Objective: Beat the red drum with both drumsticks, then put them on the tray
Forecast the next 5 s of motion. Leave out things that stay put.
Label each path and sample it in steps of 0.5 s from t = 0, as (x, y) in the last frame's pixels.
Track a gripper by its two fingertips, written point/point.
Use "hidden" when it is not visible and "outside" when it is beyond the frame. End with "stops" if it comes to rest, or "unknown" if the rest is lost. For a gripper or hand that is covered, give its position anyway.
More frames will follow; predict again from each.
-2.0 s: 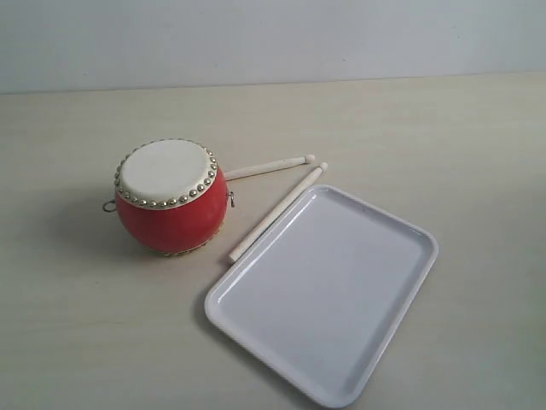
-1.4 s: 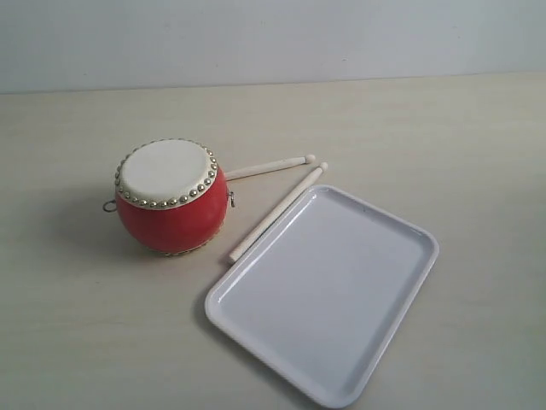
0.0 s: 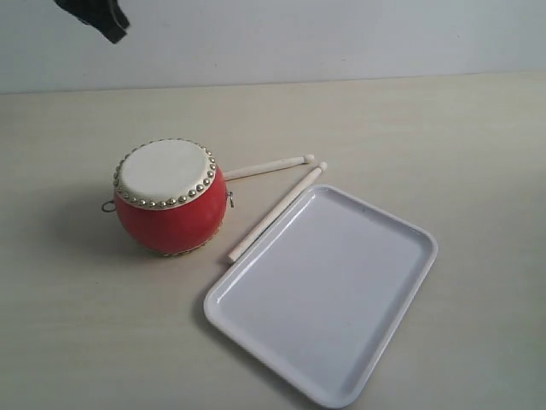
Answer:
wooden drumstick: (250, 171) (250, 171) (250, 171) (250, 171) (250, 171) (250, 171) (250, 171) (250, 171) (253, 173) (257, 130) (224, 117)
robot's left gripper: (125, 28)/(126, 28) (234, 66)/(234, 66) (261, 102)/(261, 103) (259, 114)/(267, 138) (257, 140)/(264, 163) (250, 145)/(254, 168) (254, 156)/(256, 180) (253, 165)/(256, 188) (257, 171)/(258, 181) (266, 136)/(269, 145) (248, 88)/(253, 95)

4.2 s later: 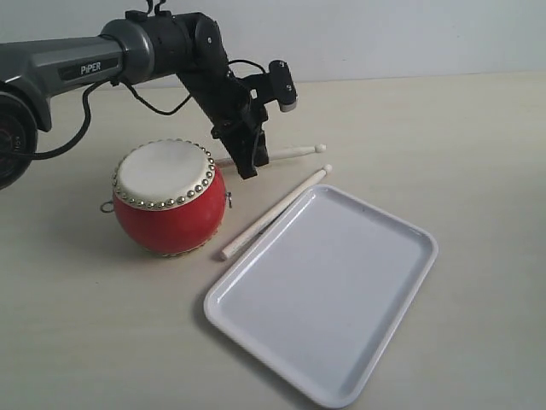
wooden drumstick: (257, 157) (258, 112) (201, 120) (196, 166) (191, 211) (174, 212) (163, 199) (161, 188) (157, 172) (153, 157) (158, 164)
robot's left gripper: (262, 157)/(264, 167) (269, 108)/(273, 117) (217, 110)/(223, 113) (225, 179)/(229, 179) (211, 201)/(213, 202) (183, 192)/(186, 192) (177, 175)/(179, 172) (177, 175)/(179, 172) (176, 194)/(183, 180) (177, 202)/(182, 192) (176, 221)/(180, 215)
robot's right gripper: outside outside outside outside (316, 133)/(327, 135) (225, 115)/(234, 122) (163, 122)/(198, 134) (155, 116)/(165, 122) (142, 75)/(152, 82) (145, 74)/(155, 82) (149, 93)/(159, 101)

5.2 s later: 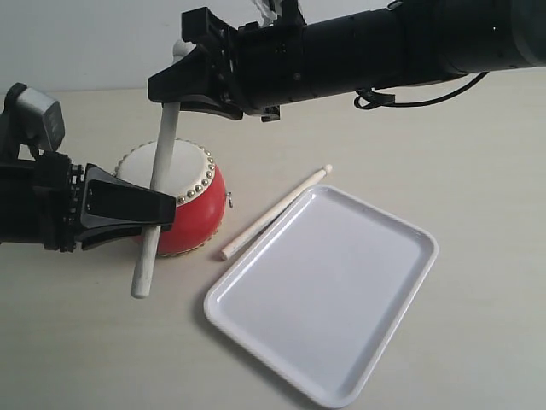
wooden drumstick: (160, 169) (159, 162) (150, 148) (136, 131) (121, 114) (110, 102) (99, 90) stops
robot's left gripper: (176, 221)/(181, 213) (178, 213)/(180, 208) (156, 182)/(158, 175) (149, 160)/(151, 153) (148, 155)/(150, 147) (136, 123)/(137, 117) (131, 112)/(132, 106) stops
robot's right gripper: (148, 91)/(159, 98) (148, 88)/(162, 99) (169, 21)/(195, 47) (300, 62)/(327, 77) (287, 134)/(304, 139) (272, 151)/(280, 156) (268, 180)/(293, 195) (255, 190)/(276, 207) (252, 196)/(272, 213) (247, 199)/(269, 216) (248, 209)/(269, 227)

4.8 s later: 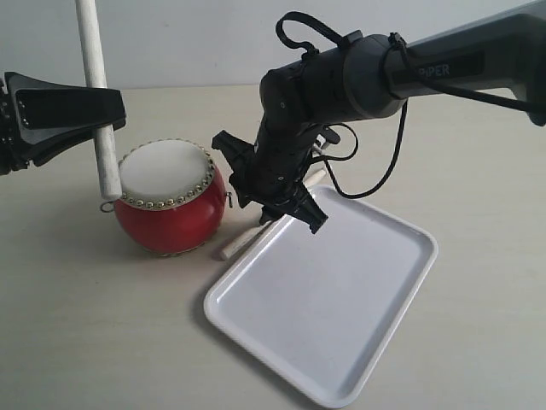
wooden drumstick: (97, 88) (97, 88) (97, 88) (97, 88) (97, 88) (67, 127) (36, 165) (3, 190) (10, 214) (15, 235) (53, 195)
wooden drumstick: (276, 213) (276, 214) (276, 214) (270, 207) (271, 206) (295, 173) (319, 139) (316, 140) (281, 167) (257, 213) (252, 86)
robot's left gripper: (130, 111)/(131, 105) (130, 111)/(131, 105) (130, 111)/(131, 105) (130, 111)/(131, 105) (130, 111)/(131, 105) (130, 111)/(131, 105) (98, 139)/(106, 136) outside outside outside/(12, 280) (22, 234)/(35, 243)
robot's right gripper: (245, 203)/(265, 222) (247, 204)/(268, 222) (249, 206)/(270, 224) (246, 210)/(266, 228) (248, 215)/(260, 226) (253, 204)/(264, 212) (386, 107)/(400, 106) (329, 164)/(341, 156) (305, 234)/(316, 223) (272, 240)/(282, 230) (276, 123)/(288, 113)

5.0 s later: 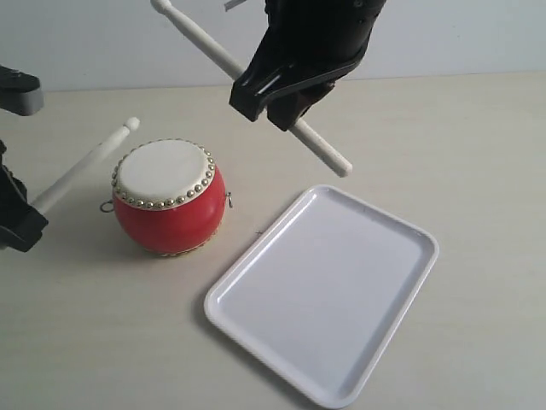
wooden drumstick: (53, 195) (70, 218) (65, 221) (57, 216) (44, 192) (58, 214) (71, 243) hidden (32, 160) (52, 168) (66, 161)
wooden drumstick: (252, 86) (253, 88) (251, 68) (244, 65) (226, 115) (243, 80) (254, 63) (239, 197) (231, 112) (278, 113) (330, 167)
robot's left gripper: (22, 234)/(35, 243) (41, 257)/(52, 266) outside (46, 289)/(57, 296) (3, 223)/(16, 230) outside/(9, 211) (54, 308)/(64, 314) outside/(5, 199) outside/(7, 196) (77, 316)/(87, 322) (59, 207)/(70, 215)
robot's right gripper: (276, 123)/(288, 113) (277, 126)/(289, 115) (276, 267)/(286, 257) (260, 71)/(274, 60) (249, 210)/(259, 201) (254, 182)/(265, 173) (262, 94)/(275, 84) (244, 227)/(255, 218) (243, 175)/(254, 166) (257, 81)/(271, 72) (312, 216)/(326, 218)

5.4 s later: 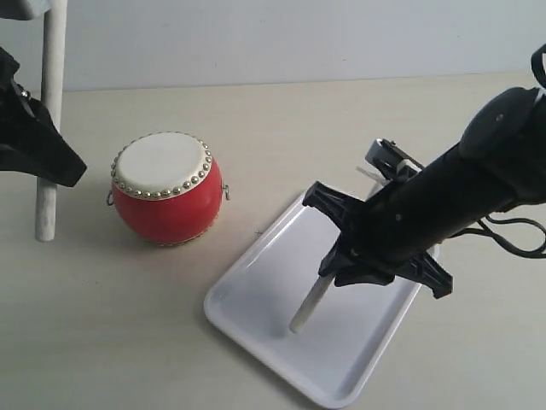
wooden drumstick: (50, 117) (57, 115) (64, 112) (70, 110) (71, 108) (71, 109) (70, 112) (84, 119) (199, 146) (285, 189) (303, 218)
wooden drumstick: (352, 247) (357, 250) (362, 252) (366, 257) (364, 266) (370, 277) (379, 289) stops
robot's left gripper: (69, 173)/(81, 179) (83, 177)/(94, 184) (86, 172)/(97, 180) (88, 165)/(100, 173) (91, 164)/(102, 171) (91, 163)/(103, 171) (90, 166)/(101, 174) (90, 168)/(101, 175) (198, 242)/(205, 252) (281, 244)/(289, 253) (279, 271)/(288, 279)
robot's right gripper: (318, 270)/(330, 279) (352, 284)/(365, 293) (348, 299)/(361, 309) (333, 277)/(345, 288) (336, 287)/(348, 298) (344, 290)/(356, 301) (345, 290)/(367, 310) (434, 199)/(441, 201) outside (544, 170)/(544, 170) (542, 168)/(543, 168)

